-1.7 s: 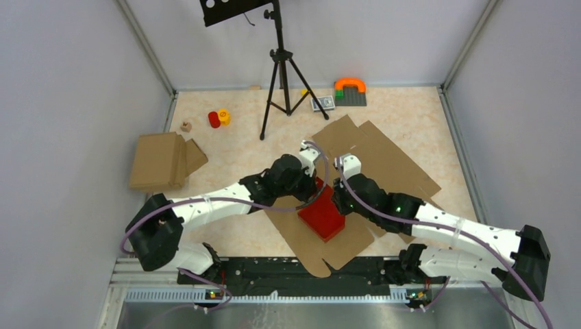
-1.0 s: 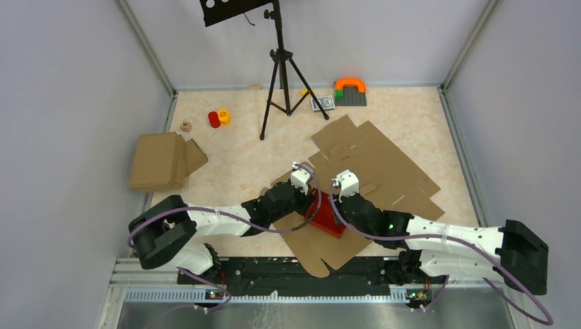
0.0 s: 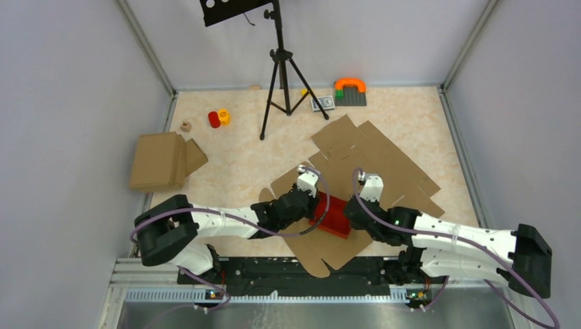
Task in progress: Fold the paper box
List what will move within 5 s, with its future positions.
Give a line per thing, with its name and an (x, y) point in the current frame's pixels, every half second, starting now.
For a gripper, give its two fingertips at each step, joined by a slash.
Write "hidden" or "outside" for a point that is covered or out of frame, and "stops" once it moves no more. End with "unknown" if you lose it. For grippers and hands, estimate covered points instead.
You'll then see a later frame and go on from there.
red paper box: (331, 214) (324, 200) (319, 192) (318, 193) (319, 193) (321, 194) (323, 194) (326, 202) (330, 212) (325, 220) (326, 221)
robot's left gripper: (319, 199)/(319, 199) (310, 189)/(310, 189) (303, 178)/(303, 178) (304, 183)/(304, 183) (305, 186)/(305, 186) (306, 189)/(306, 189) (308, 190)/(308, 190) (309, 193)/(309, 193) (309, 200)/(317, 205) (300, 212)/(306, 215) (303, 212)/(303, 212)
robot's right gripper: (351, 213)/(354, 213) (345, 199)/(346, 199) (339, 184)/(339, 184) (338, 186)/(338, 186) (338, 188)/(338, 188) (331, 194)/(342, 194) (328, 199)/(350, 196) (333, 189)/(353, 190) (334, 197)/(347, 199) (333, 204)/(344, 204) (329, 205)/(339, 204)

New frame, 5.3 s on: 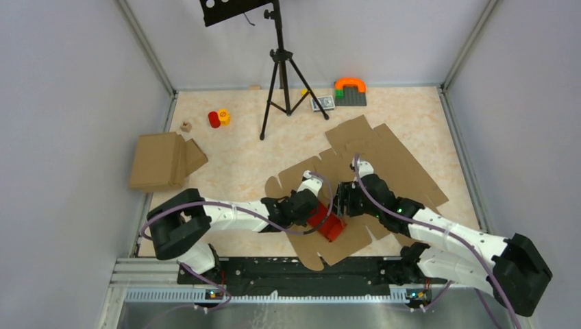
red paper box: (326, 222) (330, 204) (330, 202) (329, 200) (328, 198) (327, 195) (325, 198) (322, 199) stops
robot's left gripper: (303, 211)/(304, 211) (303, 207)/(303, 207) (303, 206)/(303, 206) (303, 206)/(303, 206) (304, 206)/(304, 206) (303, 207)/(303, 207) (301, 208)/(301, 208) (292, 207)/(304, 210) (276, 186)/(298, 193) (289, 177)/(304, 187) (296, 187)/(301, 190)
robot's right gripper: (329, 205)/(342, 203) (348, 203)/(362, 205) (345, 217)/(356, 218) (339, 209)/(345, 210) (337, 208)/(341, 209) (341, 204)/(341, 204) (336, 202)/(348, 201) (337, 194)/(357, 190) (335, 186)/(354, 180) (335, 189)/(345, 184) (339, 188)/(344, 186)

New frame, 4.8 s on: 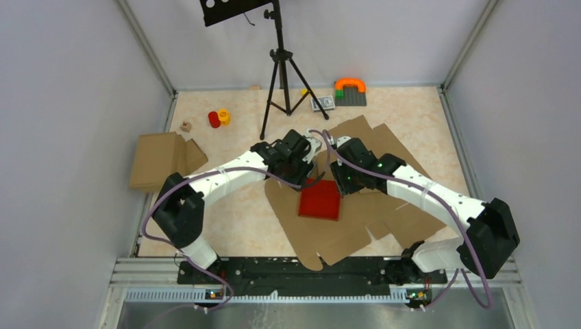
red paper box: (320, 199) (320, 199) (319, 199) (324, 194) (326, 192) (326, 192) (325, 191) (324, 189) stops
robot's left gripper: (292, 181)/(302, 188) (300, 189)/(302, 191) (302, 190)/(302, 190) (304, 190)/(304, 190) (304, 190)/(304, 190) (304, 190)/(304, 190) (302, 190)/(302, 190) (302, 188)/(302, 188) (304, 183)/(304, 183) stops
robot's right gripper: (339, 189)/(346, 186) (339, 188)/(342, 187) (340, 189)/(340, 189) (337, 186)/(347, 184) (338, 185)/(352, 182) (337, 181)/(353, 173) (338, 179)/(342, 177) stops

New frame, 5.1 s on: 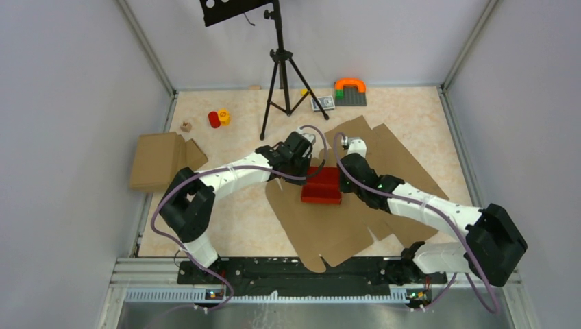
robot's left gripper: (304, 183)/(304, 183) (304, 184)/(304, 184) (305, 189)/(305, 189) (305, 190)/(305, 190) (305, 190)/(305, 190) (306, 191)/(306, 191) (307, 193)/(307, 193) (307, 195)/(307, 195) (308, 196)/(309, 196) (307, 196)/(316, 199) (302, 195)/(316, 201)
robot's right gripper: (340, 179)/(340, 179) (340, 176)/(340, 176) (340, 182)/(340, 182) (340, 186)/(341, 186) (332, 185)/(352, 184) (337, 171)/(358, 181) (332, 176)/(351, 193) (332, 180)/(348, 199) stops

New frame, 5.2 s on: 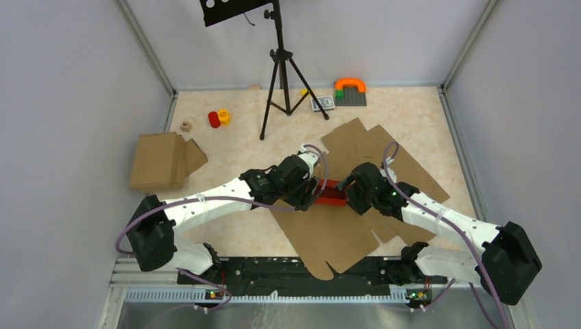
red paper box: (328, 192) (329, 192) (331, 192) (331, 192) (332, 195) (333, 200) (335, 204) (336, 205) (330, 209) (324, 213) (321, 215)
robot's left gripper: (296, 194)/(311, 203) (306, 170)/(318, 194) (318, 173)/(318, 199) (321, 179)/(320, 204) (320, 186)/(320, 200) (324, 196)/(324, 205) (328, 206)/(328, 218) (329, 206)/(330, 227) (322, 205)/(329, 228) (323, 213)/(329, 232) (323, 215)/(330, 233)
robot's right gripper: (337, 187)/(347, 201) (337, 188)/(347, 201) (337, 188)/(348, 201) (337, 188)/(348, 201) (338, 189)/(349, 201) (346, 189)/(360, 202) (355, 197)/(370, 205) (351, 202)/(362, 205) (348, 200)/(359, 202) (342, 199)/(352, 200) (334, 200)/(342, 201)

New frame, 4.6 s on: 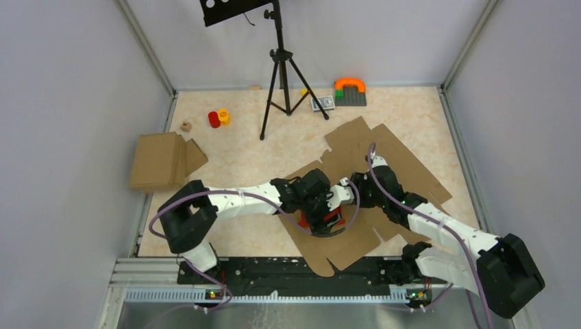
robot's left gripper: (322, 215)/(329, 233) (323, 215)/(330, 233) (310, 198)/(325, 219) (294, 206)/(303, 209) (302, 209)/(304, 210) (302, 213)/(303, 213) (302, 204)/(305, 205) (311, 200)/(315, 202) (315, 198)/(318, 201) (306, 196)/(317, 203) (289, 215)/(294, 216)
robot's right gripper: (341, 195)/(352, 196) (334, 204)/(340, 204) (336, 204)/(339, 204) (336, 203)/(338, 203) (333, 202)/(335, 202) (335, 208)/(336, 208) (332, 220)/(333, 220) (330, 215)/(335, 213) (329, 209)/(336, 208) (328, 208)/(330, 208) (327, 208)/(329, 207)

